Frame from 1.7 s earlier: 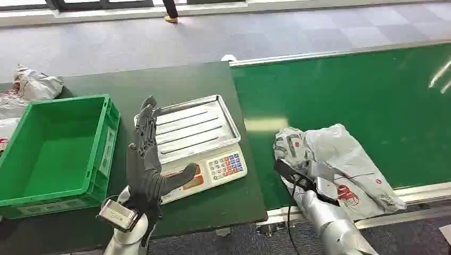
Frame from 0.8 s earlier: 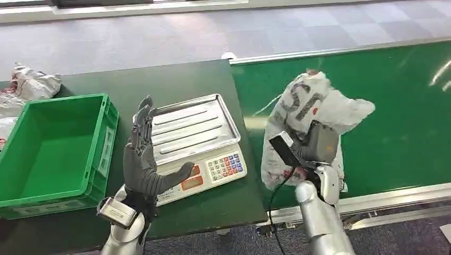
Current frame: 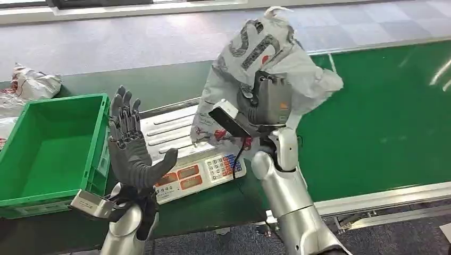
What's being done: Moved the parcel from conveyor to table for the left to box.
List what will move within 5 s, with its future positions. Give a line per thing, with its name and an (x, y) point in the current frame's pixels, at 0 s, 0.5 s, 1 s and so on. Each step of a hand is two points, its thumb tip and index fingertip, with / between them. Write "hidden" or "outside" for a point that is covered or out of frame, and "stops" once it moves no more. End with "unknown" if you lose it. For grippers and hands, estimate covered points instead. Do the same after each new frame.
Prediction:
white plastic mailer parcel: (259, 88) (225, 113) (198, 142) (204, 130) (248, 139) (296, 175) (296, 176) (294, 176) (291, 177) (283, 178) (279, 178)
left robot hand: (173, 151)/(137, 101) (167, 153)/(133, 95) (168, 153)/(134, 88) (176, 154)/(142, 85) (181, 155)/(146, 87) (183, 156)/(148, 90) (185, 161)/(147, 96) (174, 162)/(133, 101) (166, 162)/(121, 101) (164, 159)/(118, 96) (165, 156)/(120, 94)
right robot hand: (243, 88)/(258, 75) (211, 103)/(217, 91) (180, 127)/(180, 114) (179, 122)/(179, 99) (209, 94)/(222, 62) (245, 71)/(276, 37) (276, 78)/(318, 45) (337, 135)/(371, 113) (303, 169)/(318, 152) (282, 168)/(289, 157) (275, 166)/(282, 155)

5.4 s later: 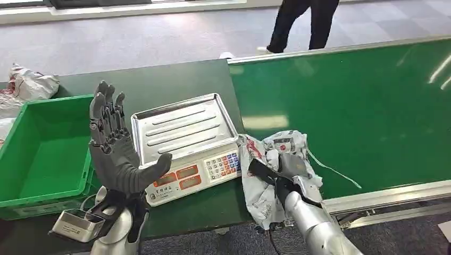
white plastic mailer parcel: (280, 178) (314, 102) (363, 77) (277, 60) (198, 103) (189, 119) stops
left robot hand: (167, 156)/(122, 94) (168, 158)/(123, 99) (169, 158)/(125, 99) (183, 160)/(143, 94) (187, 155)/(151, 89) (190, 153)/(155, 87) (191, 154)/(156, 88) (195, 158)/(161, 90) (205, 151)/(177, 87) (217, 118)/(207, 69) (211, 123)/(217, 84)
right robot hand: (273, 163)/(282, 153) (317, 131)/(337, 115) (391, 127)/(412, 110) (297, 80)/(312, 62) (219, 91)/(226, 76) (198, 105)/(205, 91) (192, 107)/(195, 83) (211, 96)/(228, 54) (254, 61)/(299, 4) outside (419, 156)/(450, 153)

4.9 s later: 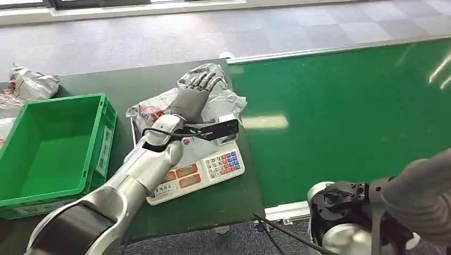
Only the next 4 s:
white plastic mailer parcel: (190, 116) (185, 118) (182, 118) (166, 109) (99, 76) (59, 101) (55, 110) (50, 120) (48, 125)
left robot hand: (214, 121)/(220, 78) (201, 130)/(208, 108) (193, 129)/(201, 114) (175, 112)/(178, 102) (100, 69)/(91, 52) (51, 95)/(39, 81) outside outside outside
right robot hand: (419, 166)/(450, 158) (419, 118)/(450, 129) (400, 114)/(450, 114) (404, 115)/(450, 119) (419, 118)/(450, 135) (426, 126)/(450, 145) (415, 126)/(450, 142) (405, 126)/(450, 139) (399, 125)/(450, 137)

